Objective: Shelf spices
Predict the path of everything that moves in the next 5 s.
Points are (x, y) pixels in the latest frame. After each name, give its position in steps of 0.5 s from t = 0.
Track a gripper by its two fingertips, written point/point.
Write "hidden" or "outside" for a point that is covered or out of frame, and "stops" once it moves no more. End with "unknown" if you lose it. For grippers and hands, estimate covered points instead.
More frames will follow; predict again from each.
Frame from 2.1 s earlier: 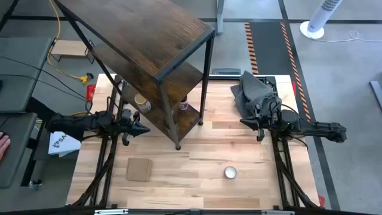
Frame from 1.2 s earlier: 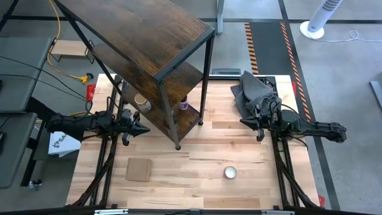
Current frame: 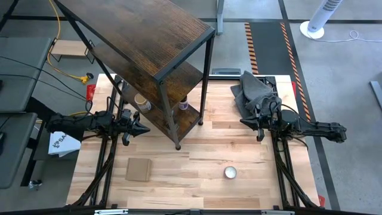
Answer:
robot's left gripper: (150, 131)/(150, 131) (150, 131)/(150, 131) (150, 130)/(150, 130) (149, 122)/(149, 122) (149, 122)/(149, 122) (137, 111)/(137, 111) (129, 98)/(129, 98) (130, 100)/(130, 100) (127, 96)/(127, 96) stops
robot's right gripper: (239, 121)/(239, 121) (239, 121)/(239, 121) (239, 121)/(239, 121) (239, 121)/(239, 121) (239, 121)/(239, 121) (239, 121)/(239, 121) (239, 121)/(239, 121) (239, 121)/(239, 121) (244, 109)/(244, 109) (198, 121)/(198, 121) (199, 102)/(199, 102)

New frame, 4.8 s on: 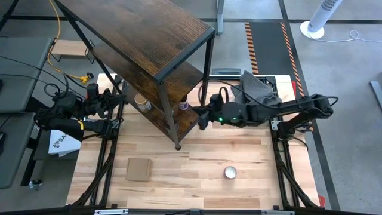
three-tier wooden shelf: (149, 62) (155, 58) (161, 53) (166, 49) (166, 49) (168, 48) (170, 47) (170, 47) (172, 45) stops
white jar with tan lid: (143, 103) (149, 101) (156, 99) (161, 97) (161, 97) (164, 95) (166, 94) (166, 94) (168, 92) stops
green-lidded spice jar: hidden hidden (181, 101) (187, 96) (187, 96) (190, 93) (192, 91) (192, 91) (193, 88) stops
purple-labelled spice bottle: (183, 102) hidden hidden (196, 85) (196, 85) (197, 81) (198, 78) (198, 78) (199, 75) stops
brown spice pouch: hidden hidden (161, 86) (164, 82) (164, 82) (165, 81) (167, 80) stops
small dark spice box: (174, 127) (183, 122) (192, 114) (198, 107) (198, 107) (201, 103) (204, 100) (204, 100) (206, 97) (207, 94) (208, 94)
robot's left gripper: (127, 96)/(127, 96) (127, 95)/(127, 95) (127, 95)/(127, 95) (128, 97)/(128, 97) (128, 96)/(128, 96) (128, 95)/(128, 95) (128, 94)/(128, 94) (128, 95)/(128, 95) (128, 95)/(128, 95) (129, 98)/(129, 98) (140, 131)/(140, 131)
robot's right gripper: (193, 108)/(193, 108) (203, 96)/(203, 96) (220, 74)/(220, 74) (223, 68)/(223, 68) (215, 75)/(215, 75) (221, 64)/(221, 64) (229, 52)/(229, 52) (217, 65)/(217, 65) (219, 60)/(219, 60) (226, 67)/(226, 67) (248, 112)/(248, 112)

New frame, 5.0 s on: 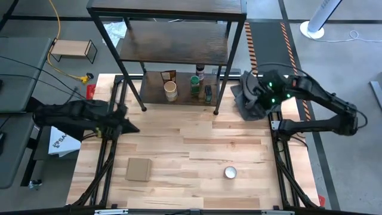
white jar with tan lid: (171, 91) (171, 91) (171, 91) (171, 91) (171, 91) (172, 91) (172, 91) (167, 104) (152, 136) (151, 137) (150, 139)
robot's left gripper: (140, 131)/(140, 131) (155, 125)/(155, 125) (157, 112)/(159, 115) (163, 97)/(171, 105) (162, 88)/(172, 95) (167, 86)/(176, 93) (172, 84)/(181, 91) (172, 97)/(177, 106) (154, 135)/(156, 145) (150, 132)/(156, 144) (150, 122)/(156, 137)
robot's right gripper: (248, 112)/(248, 112) (237, 134)/(237, 134) (223, 136)/(225, 134) (221, 135)/(227, 127) (221, 133)/(227, 124) (221, 131)/(227, 123) (220, 130)/(227, 121) (220, 129)/(227, 121) (220, 129)/(227, 120) (218, 128)/(225, 121) (211, 121)/(218, 114)

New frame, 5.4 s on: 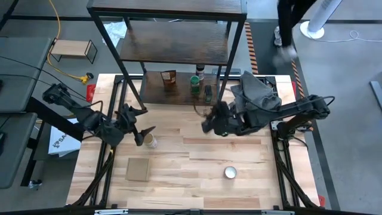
three-tier wooden shelf: (174, 44) (174, 44) (180, 42) (185, 45) (189, 48) (191, 49) stops
green-lidded spice jar: (195, 85) (195, 85) (199, 82) (203, 85) (206, 88) stops
purple-labelled spice bottle: (200, 72) (200, 72) (202, 68) (204, 72) (205, 75) stops
brown spice pouch: (169, 78) (169, 78) (172, 76) (175, 82) (177, 87) stops
small dark spice box: (208, 94) (208, 94) (212, 89) hidden hidden hidden hidden hidden (225, 93) hidden hidden
robot's right gripper: (204, 112)/(210, 108) (212, 92)/(212, 92) (223, 80)/(223, 80) (227, 79)/(227, 79) (213, 94)/(214, 93) (208, 94)/(216, 89) (211, 96)/(220, 91) (205, 102)/(213, 97) (227, 107)/(231, 106) (225, 99)/(225, 99) (224, 85)/(224, 85)

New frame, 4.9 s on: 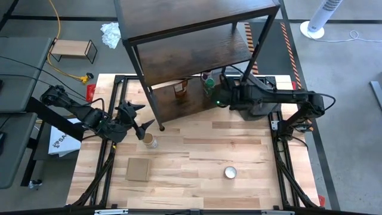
three-tier wooden shelf: (193, 50) (192, 46) (193, 50) (193, 50) (193, 50) (193, 50) (191, 51) (186, 54) (183, 52) stops
green-lidded spice jar: (209, 88) (208, 86) (209, 88) (209, 88) (209, 88) (209, 88) (208, 91) (205, 96) (202, 93) stops
purple-labelled spice bottle: (207, 75) (207, 73) (207, 76) (207, 76) (207, 76) (207, 76) (207, 78) (206, 83) (203, 80) stops
brown spice pouch: (180, 88) (180, 86) (180, 88) (180, 88) (180, 88) (180, 88) (178, 89) (176, 91) (173, 89) stops
small dark spice box: hidden hidden (226, 92) (226, 92) (226, 92) (226, 92) (224, 95) (221, 102) (219, 98) stops
robot's left gripper: (145, 106)/(154, 119) (145, 106)/(154, 119) (145, 106)/(155, 119) (146, 106)/(155, 119) (146, 106)/(155, 118) (147, 107)/(156, 120) (149, 116)/(156, 128) stops
robot's right gripper: (224, 87)/(224, 87) (225, 88)/(225, 88) (242, 106)/(242, 106) (265, 86)/(265, 86) (263, 77)/(263, 77) (251, 65)/(251, 65) (238, 77)/(238, 77) (239, 91)/(239, 91) (231, 91)/(231, 91) (224, 90)/(224, 90) (222, 91)/(222, 91)

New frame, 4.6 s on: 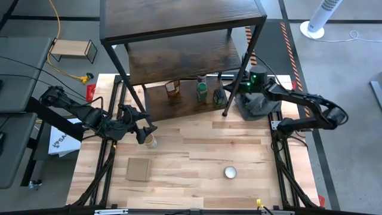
three-tier wooden shelf: (182, 51) (181, 52) (181, 52) (179, 52) (178, 53) (178, 53) (179, 53) (180, 53) (180, 53) (176, 50) (170, 47)
green-lidded spice jar: (202, 92) (202, 92) (201, 93) (201, 94) (200, 95) (200, 95) (201, 94) (201, 94) (201, 94) (198, 93) (194, 92)
brown spice pouch: (173, 88) (172, 89) (172, 89) (171, 89) (171, 90) (171, 90) (171, 90) (172, 90) (172, 90) (170, 86) (168, 81)
small dark spice box: (218, 97) (218, 98) (217, 99) (216, 100) (214, 101) (212, 103) (212, 103) (213, 103) (213, 103) (208, 102) (202, 103)
robot's left gripper: (150, 115)/(157, 127) (150, 115)/(157, 127) (150, 115)/(157, 126) (150, 115)/(157, 126) (150, 115)/(157, 126) (150, 114)/(157, 125) (158, 118)/(164, 132) (158, 131)/(163, 140) (149, 112)/(149, 112) (138, 95)/(138, 95) (130, 87)/(130, 87)
robot's right gripper: (222, 88)/(222, 88) (222, 92)/(222, 92) (220, 96)/(220, 96) (218, 100)/(218, 100) (218, 92)/(218, 92) (211, 98)/(211, 98) (230, 74)/(230, 74) (244, 95)/(244, 95) (245, 96)/(245, 96) (242, 97)/(242, 97) (223, 91)/(223, 91)

